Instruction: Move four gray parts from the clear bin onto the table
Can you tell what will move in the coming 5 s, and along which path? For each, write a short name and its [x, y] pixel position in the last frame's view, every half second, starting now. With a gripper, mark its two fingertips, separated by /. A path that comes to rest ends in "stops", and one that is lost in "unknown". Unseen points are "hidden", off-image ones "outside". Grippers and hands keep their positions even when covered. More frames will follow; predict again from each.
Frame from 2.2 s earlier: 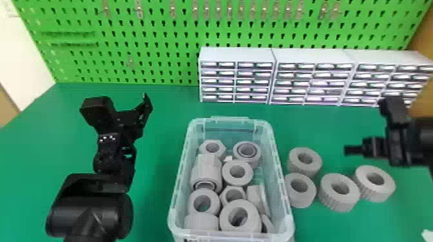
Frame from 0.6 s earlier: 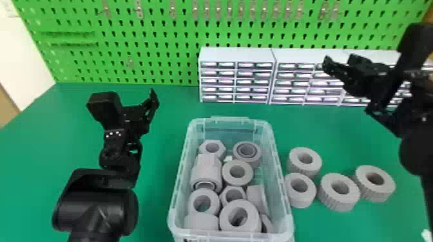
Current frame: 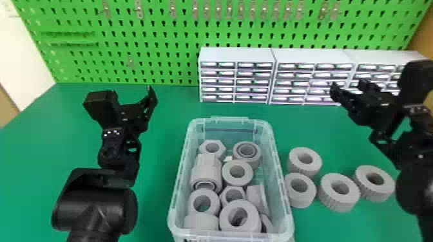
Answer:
robot's left gripper: [119, 91]/[151, 87] [122, 91]/[154, 87] [121, 92]/[153, 88] [119, 97]/[151, 92] [122, 94]/[153, 90] [126, 98]/[157, 94] stops
robot's right gripper: [335, 83]/[359, 80] [327, 91]/[351, 88] [344, 102]/[370, 100] [363, 108]/[391, 108] [373, 100]/[402, 99] [379, 103]/[409, 103] [378, 102]/[408, 102] [374, 101]/[403, 101] [365, 95]/[393, 94] [362, 92]/[390, 90] [360, 91]/[388, 89]

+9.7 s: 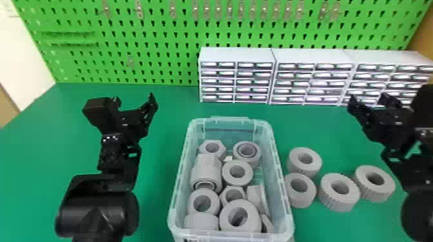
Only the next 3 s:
robot's right gripper: [355, 94]/[382, 93] [354, 94]/[381, 93] [350, 95]/[376, 94] [342, 99]/[368, 97] [338, 98]/[364, 96] [334, 100]/[359, 98] [330, 100]/[355, 98]

